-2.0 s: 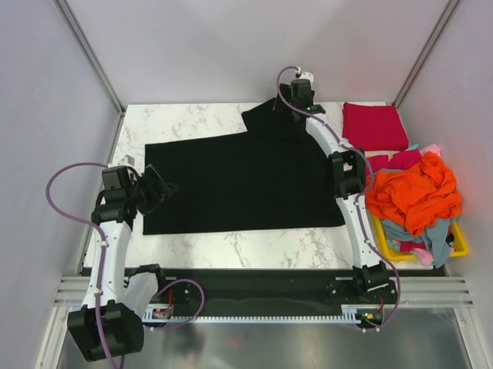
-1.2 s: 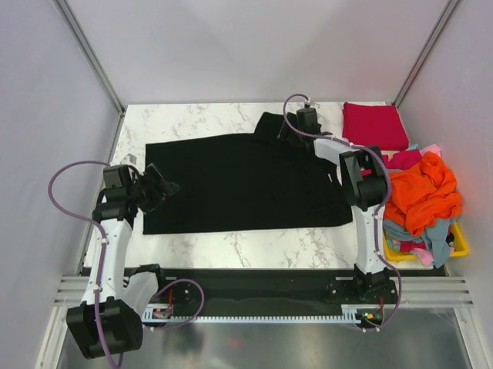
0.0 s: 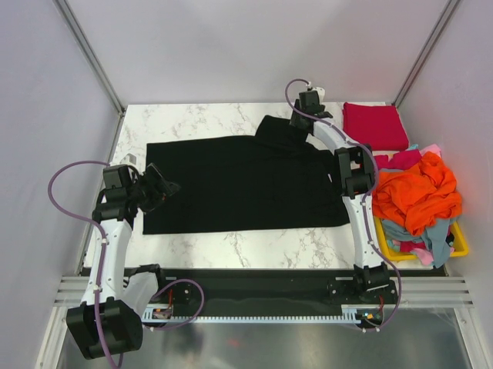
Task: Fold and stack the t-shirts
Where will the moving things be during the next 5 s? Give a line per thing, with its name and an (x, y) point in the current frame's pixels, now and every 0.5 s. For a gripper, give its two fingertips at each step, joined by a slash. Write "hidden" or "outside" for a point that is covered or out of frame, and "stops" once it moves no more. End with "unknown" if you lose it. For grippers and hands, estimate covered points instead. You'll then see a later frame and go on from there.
black t-shirt: (251, 179) (252, 178) (253, 172) (254, 167) stops
robot's left gripper: (163, 199)/(178, 186) (163, 199)/(178, 186) (152, 167)/(167, 153) (143, 138)/(157, 128) (150, 144)/(162, 136) (155, 141)/(159, 138) (154, 139)/(163, 132) (160, 137)/(163, 135) (162, 137)/(162, 137) (159, 130)/(159, 130) (157, 142)/(157, 142)
robot's right gripper: (295, 123)/(310, 126) (297, 120)/(297, 120) (290, 84)/(290, 84) (289, 67)/(289, 67) (293, 71)/(293, 71) (297, 70)/(297, 70) (292, 78)/(292, 78) (293, 79)/(293, 79) (289, 79)/(289, 79) (284, 86)/(284, 86) (291, 95)/(291, 95)

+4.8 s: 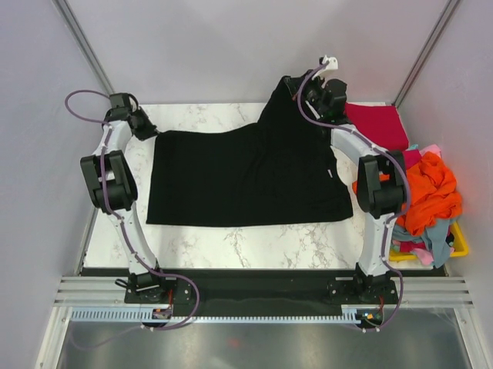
black t-shirt: (254, 166) (252, 173) (250, 184) (250, 188) stops
robot's left gripper: (158, 133)/(158, 133) (149, 145)/(149, 145) (154, 158)/(154, 158) (152, 166)/(152, 166) (147, 173)/(148, 172) (131, 181)/(149, 165) (150, 177)/(170, 164) (152, 176)/(172, 164) (152, 176)/(172, 164) (152, 176)/(172, 164) (164, 175)/(184, 164)
robot's right gripper: (287, 80)/(287, 80) (297, 110)/(297, 110) (312, 137)/(312, 137) (322, 162)/(322, 162) (329, 174)/(330, 174) (317, 175)/(336, 178) (284, 162)/(298, 162) (291, 168)/(304, 168) (297, 170)/(298, 170) (288, 188)/(288, 188) (286, 192)/(303, 191)

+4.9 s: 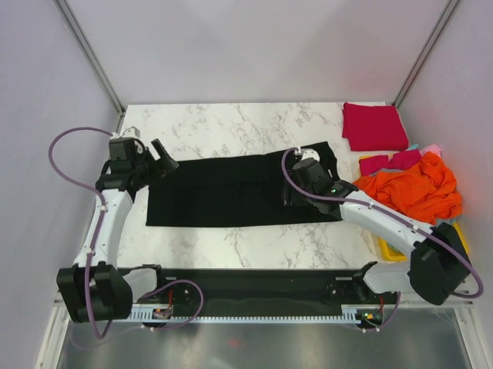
black t-shirt: (251, 189) (251, 188) (238, 176) (253, 181) (253, 180) (253, 180) (253, 180) (253, 180) (253, 179) (253, 174) (253, 162)
robot's left gripper: (157, 176)/(177, 164) (192, 178)/(211, 171) (197, 192)/(217, 185) (248, 229)/(267, 221) (242, 207)/(263, 201) (206, 243)/(226, 237) (206, 260)/(222, 254) (211, 258)/(226, 252) (222, 256)/(222, 256) (224, 247)/(224, 247) (217, 196)/(217, 196)
robot's right gripper: (283, 197)/(300, 196) (293, 182)/(308, 184) (270, 135)/(283, 137) (240, 119)/(250, 122) (237, 117)/(251, 121) (265, 147)/(285, 148) (285, 238)/(300, 239) (288, 249)/(301, 250) (290, 252)/(290, 252) (293, 248)/(293, 248) (292, 184)/(292, 184)

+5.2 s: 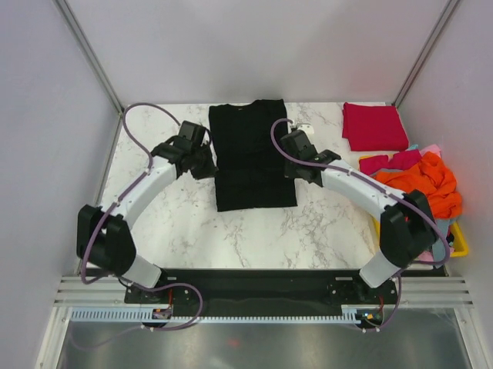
black t-shirt: (253, 155) (253, 151) (253, 151) (253, 151) (253, 151) (253, 151) (253, 151) (253, 151) (251, 152) (246, 168) (241, 165)
robot's left gripper: (217, 174)/(217, 174) (219, 155)/(223, 153) (205, 150)/(214, 146) (221, 169)/(225, 168) (222, 152)/(226, 150) (199, 154)/(211, 148) (205, 204)/(217, 198) (213, 202)/(223, 197) (222, 197)/(222, 197) (214, 215)/(214, 215) (211, 203)/(211, 203)
robot's right gripper: (292, 170)/(292, 170) (281, 149)/(294, 150) (291, 147)/(307, 149) (269, 167)/(278, 167) (267, 138)/(277, 139) (284, 147)/(305, 149) (287, 188)/(303, 192) (286, 193)/(294, 195) (289, 196)/(289, 196) (291, 211)/(291, 211) (288, 184)/(288, 184)

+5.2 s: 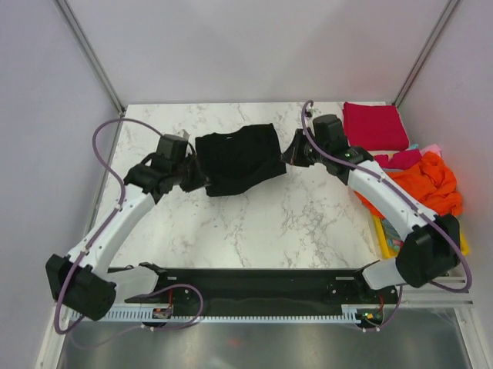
black t-shirt: (240, 158) (240, 157) (239, 155) (239, 155) (240, 154) (266, 147) (306, 130) (343, 112) (364, 107) (368, 118) (368, 121)
robot's left gripper: (211, 182)/(211, 182) (201, 141)/(201, 141) (198, 137)/(200, 136) (180, 147)/(197, 135) (170, 173)/(189, 163) (170, 179)/(189, 170) (168, 202)/(188, 195) stops
robot's right gripper: (282, 159)/(282, 159) (272, 124)/(272, 124) (263, 121)/(273, 124) (278, 127)/(294, 134) (253, 135)/(264, 139) (261, 141)/(261, 141) (333, 108)/(333, 108) (354, 90)/(354, 90) (378, 83)/(378, 83) (389, 84)/(408, 92) (406, 81)/(427, 93)

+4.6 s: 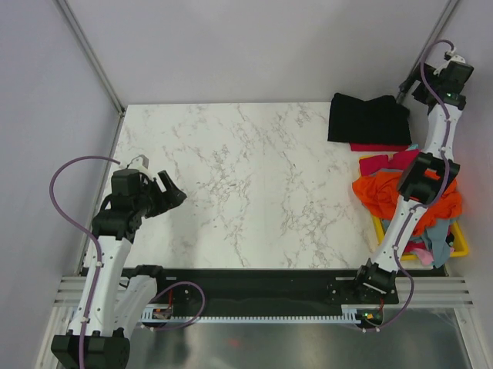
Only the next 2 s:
robot's left gripper: (165, 203)/(185, 195) (165, 202)/(184, 194) (164, 202)/(183, 194) (172, 201)/(191, 194) (169, 192)/(188, 186)
robot's right gripper: (401, 86)/(422, 96) (402, 75)/(422, 88) (334, 111)/(355, 120) (298, 157)/(321, 158) (316, 180)/(341, 182)

